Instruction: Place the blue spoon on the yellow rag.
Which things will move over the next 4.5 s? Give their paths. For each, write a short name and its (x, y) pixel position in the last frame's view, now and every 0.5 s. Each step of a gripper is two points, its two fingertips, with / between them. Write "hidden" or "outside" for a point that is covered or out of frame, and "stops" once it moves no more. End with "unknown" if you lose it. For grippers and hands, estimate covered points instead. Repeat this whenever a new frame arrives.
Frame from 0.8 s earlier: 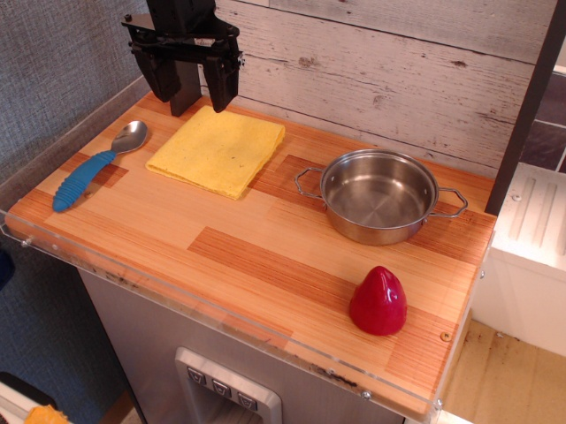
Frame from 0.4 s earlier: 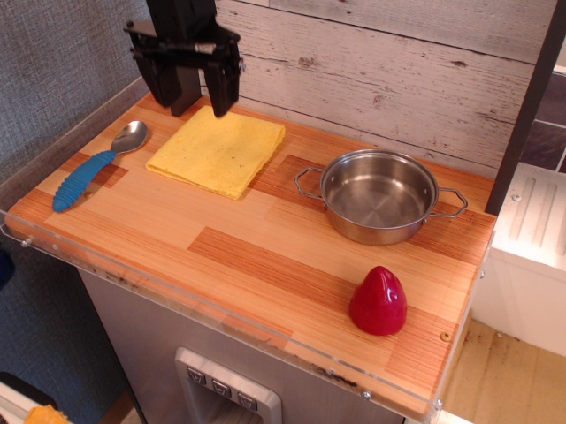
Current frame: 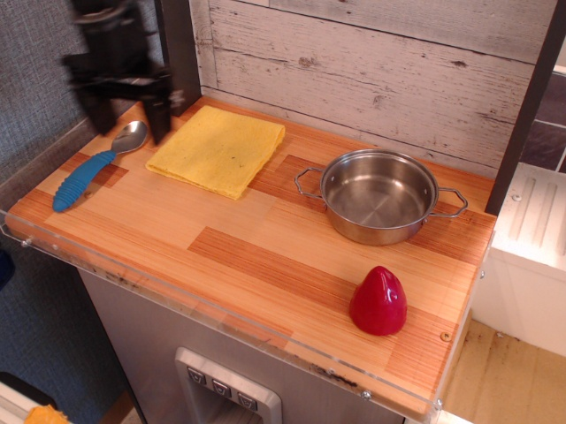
blue-handled spoon: (98, 164) (98, 164) (98, 164) (98, 164) (98, 164) (98, 164) (109, 139) (140, 113) (203, 119) (211, 142)
black robot gripper: (103, 133)/(159, 143) (69, 167)/(120, 177) (66, 178)/(114, 187) (61, 170)/(111, 181) (60, 180)/(110, 191) (63, 182)/(103, 193) (78, 158)/(111, 166) (112, 134)/(141, 141) (175, 139)/(204, 146) (170, 142)/(214, 150)

